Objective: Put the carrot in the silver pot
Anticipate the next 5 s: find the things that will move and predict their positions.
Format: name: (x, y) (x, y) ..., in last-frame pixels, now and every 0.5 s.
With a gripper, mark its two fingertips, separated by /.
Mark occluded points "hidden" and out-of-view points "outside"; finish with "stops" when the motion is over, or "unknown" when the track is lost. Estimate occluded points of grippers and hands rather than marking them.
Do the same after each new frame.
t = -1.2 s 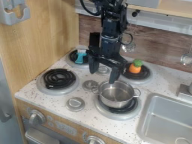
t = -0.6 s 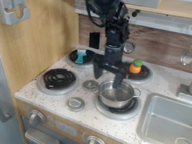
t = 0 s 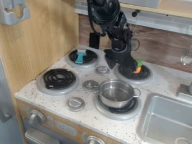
orange toy carrot with green top: (136, 66) (136, 66) (136, 66) (136, 66) (136, 66) (135, 66) (133, 64) (126, 73) (118, 87) (115, 94) (117, 95)
black robot gripper: (112, 69)/(128, 78) (118, 66)/(131, 77) (122, 68)/(137, 76) (125, 67)/(141, 75) (128, 68)/(143, 75) (127, 68)/(140, 75) (126, 66)/(138, 72) (119, 74)/(131, 80) (111, 87)/(125, 93) (108, 94)/(122, 102) (107, 86)/(123, 94)

